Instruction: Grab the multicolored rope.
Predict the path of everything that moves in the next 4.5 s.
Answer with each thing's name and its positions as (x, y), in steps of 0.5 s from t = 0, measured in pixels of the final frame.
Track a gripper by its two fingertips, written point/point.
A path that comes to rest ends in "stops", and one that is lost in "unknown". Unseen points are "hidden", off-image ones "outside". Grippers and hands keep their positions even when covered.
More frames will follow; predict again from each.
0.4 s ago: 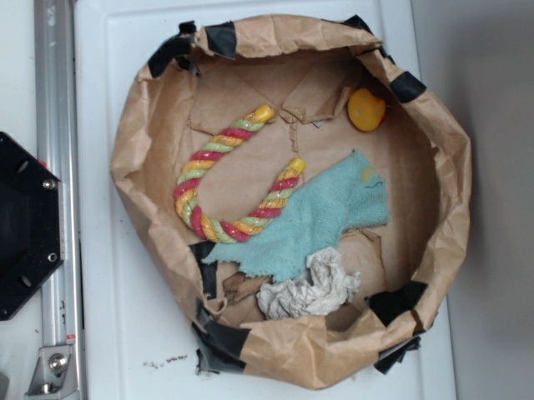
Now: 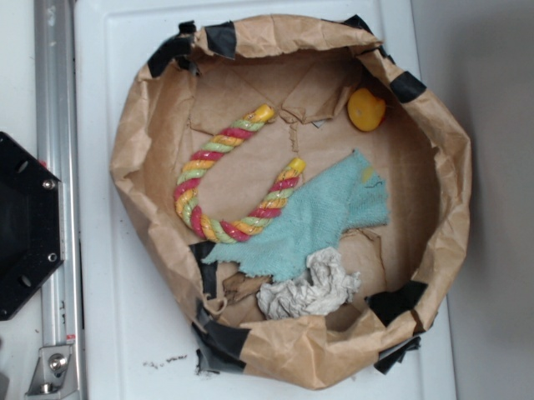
black robot gripper: outside outside outside (224, 165)/(189, 122) (241, 152)/(205, 110) (240, 155)/(207, 113) (242, 160)/(217, 119) (241, 155)/(224, 126) (239, 150)/(227, 129) (222, 156)/(213, 136)

